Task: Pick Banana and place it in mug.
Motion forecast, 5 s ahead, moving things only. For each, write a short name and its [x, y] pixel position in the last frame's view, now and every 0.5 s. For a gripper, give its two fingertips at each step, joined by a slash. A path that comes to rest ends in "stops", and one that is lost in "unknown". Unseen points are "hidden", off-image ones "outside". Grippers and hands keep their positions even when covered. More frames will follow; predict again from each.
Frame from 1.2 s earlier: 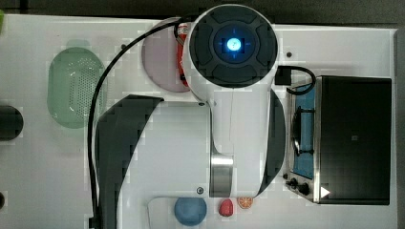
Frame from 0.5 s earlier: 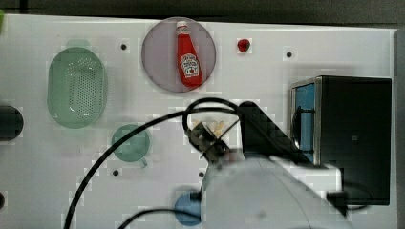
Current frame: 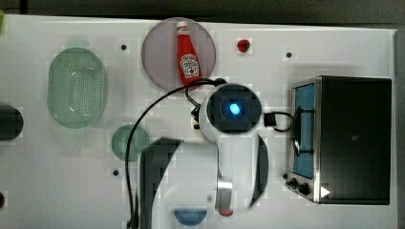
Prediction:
gripper: [232, 144]/[206, 122] [224, 152]/[199, 137] [222, 144]/[198, 133] [220, 139]/[197, 129] [216, 137]/[201, 130] [214, 135]/[202, 130] [216, 144]/[204, 139] [227, 123]/[211, 116] [180, 131]/[163, 121] [117, 145]/[103, 136] [120, 158]/[107, 149]

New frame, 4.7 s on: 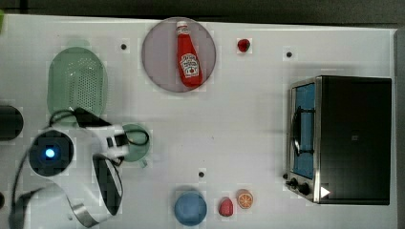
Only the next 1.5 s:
gripper: [112, 151]/[99, 144] [127, 156]/[108, 141] [139, 148]/[117, 129] [149, 146]/[123, 120]

